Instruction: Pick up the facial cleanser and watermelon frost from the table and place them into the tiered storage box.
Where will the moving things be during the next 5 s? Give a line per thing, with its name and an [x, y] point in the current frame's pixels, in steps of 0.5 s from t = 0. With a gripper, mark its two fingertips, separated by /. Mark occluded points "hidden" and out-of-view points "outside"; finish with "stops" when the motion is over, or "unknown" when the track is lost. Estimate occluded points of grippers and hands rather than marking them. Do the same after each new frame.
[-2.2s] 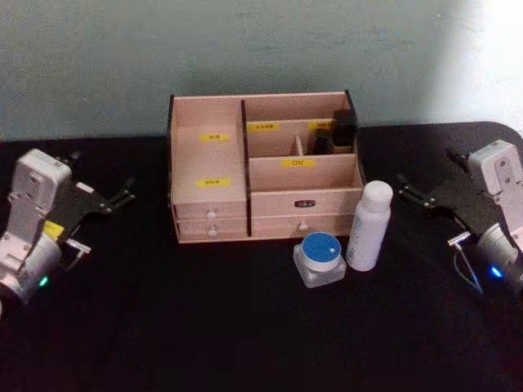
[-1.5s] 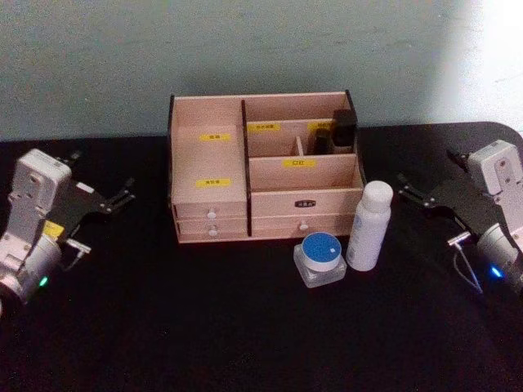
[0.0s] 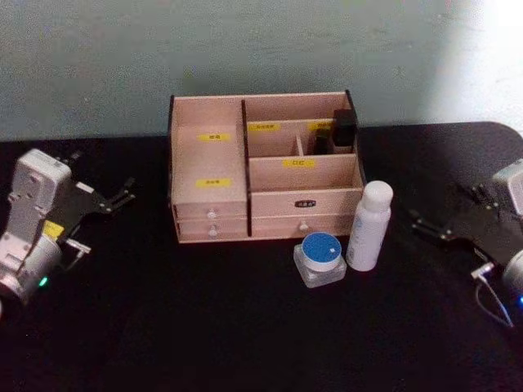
white cylindrical bottle: [369, 227] [369, 227] [369, 227] [369, 227] [369, 227] [369, 227] [369, 227] [370, 224] [367, 205] [348, 171] [321, 135]
robot's right gripper: [413, 209]/[459, 181] [404, 234]/[447, 204] [378, 239]/[419, 210] [362, 232]/[403, 206] [349, 227]/[388, 201] [348, 226]/[387, 201] [354, 221]/[380, 204] [355, 220]/[379, 204] [360, 201]/[384, 186] [336, 161]/[359, 145] [308, 115]/[331, 101]

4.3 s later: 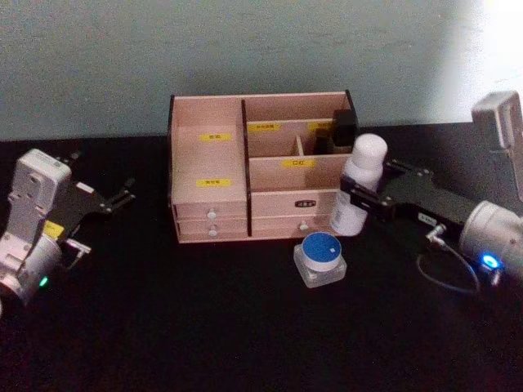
white cylindrical bottle: [359, 185] [332, 149] [305, 113] [293, 103] [288, 104] [287, 112] [286, 121] [285, 130] [283, 136] stops
robot's right gripper: [347, 180]/[370, 163] [318, 134]/[341, 118] [291, 99]/[315, 85] [277, 92]/[301, 79] [274, 94]/[298, 81] [274, 95]/[297, 83] [273, 111]/[295, 99] [271, 125]/[293, 112] [270, 132]/[292, 119] [270, 134]/[293, 121] [264, 138]/[301, 117]

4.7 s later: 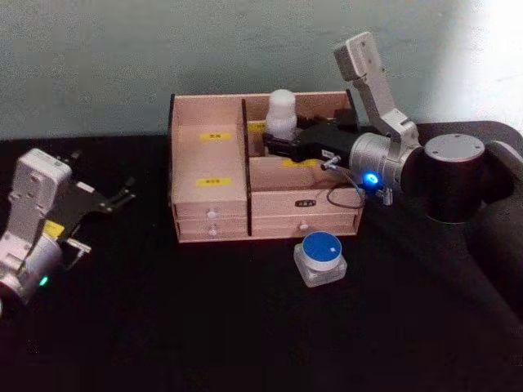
robot's right gripper: [267, 136]/[297, 119] [264, 137]/[301, 116] [271, 130]/[308, 108] [298, 176]/[333, 150] [313, 225]/[345, 193] [314, 254]/[344, 219] [312, 260]/[342, 225] [309, 262]/[338, 227] [306, 263]/[335, 229] [306, 263]/[335, 229] [309, 258]/[330, 233]

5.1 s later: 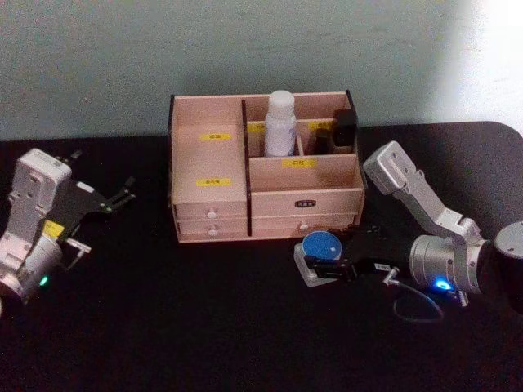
clear jar with blue lid: [320, 260] [320, 259] [312, 243] [294, 207] [275, 187] [256, 167] [236, 153] [222, 152] [222, 156] stops
robot's right gripper: [309, 258]/[330, 233] [309, 257]/[330, 233] [303, 240]/[323, 216] [286, 206]/[308, 182] [265, 184]/[287, 160] [247, 159]/[270, 136] [219, 145]/[242, 122] [211, 148]/[234, 127] [210, 151]/[233, 131] [210, 152]/[233, 133] [206, 156]/[239, 129]

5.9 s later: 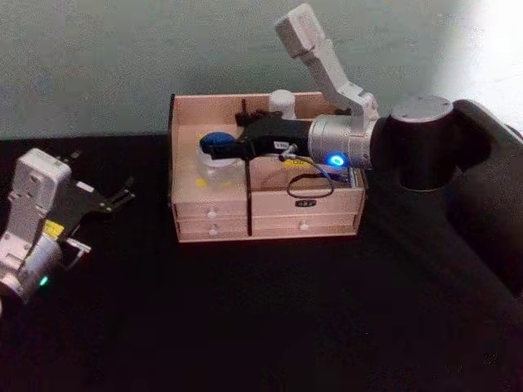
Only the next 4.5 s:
robot's right gripper: [205, 143]/[238, 117] [220, 102]/[256, 78] [280, 79]/[322, 60] [347, 77]/[395, 64] [376, 102]/[425, 94] [371, 135]/[417, 127] stops

